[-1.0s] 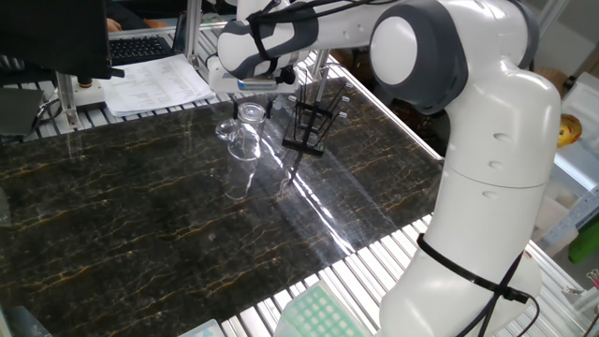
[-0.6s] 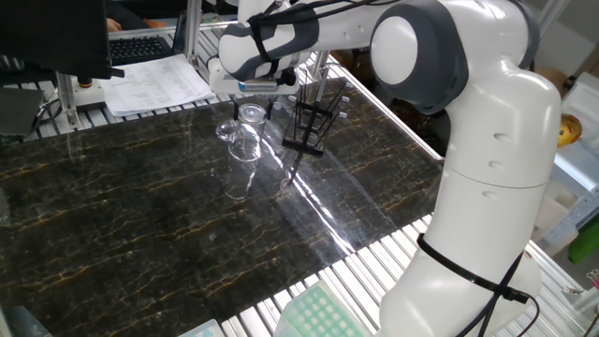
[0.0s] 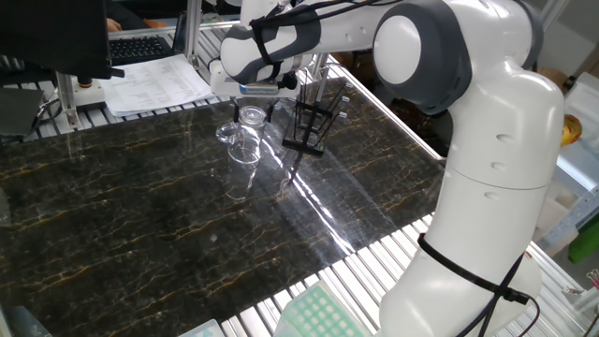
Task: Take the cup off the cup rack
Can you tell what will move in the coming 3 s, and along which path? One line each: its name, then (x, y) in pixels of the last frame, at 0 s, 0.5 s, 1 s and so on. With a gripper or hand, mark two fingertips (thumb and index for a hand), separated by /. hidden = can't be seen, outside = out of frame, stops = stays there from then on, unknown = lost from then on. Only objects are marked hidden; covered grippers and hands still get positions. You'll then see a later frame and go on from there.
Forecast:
human hand: (111, 31)/(121, 29) (111, 31)/(121, 29) (111, 31)/(121, 29) (111, 31)/(121, 29) (111, 31)/(121, 29) (112, 37)/(124, 37) (112, 43)/(126, 45)
gripper: (266, 119)/(239, 120) (265, 120)/(239, 120) (265, 120)/(239, 120) (267, 116)/(235, 115) (263, 106)/(230, 104) (267, 100)/(233, 99) (274, 89)/(240, 91)

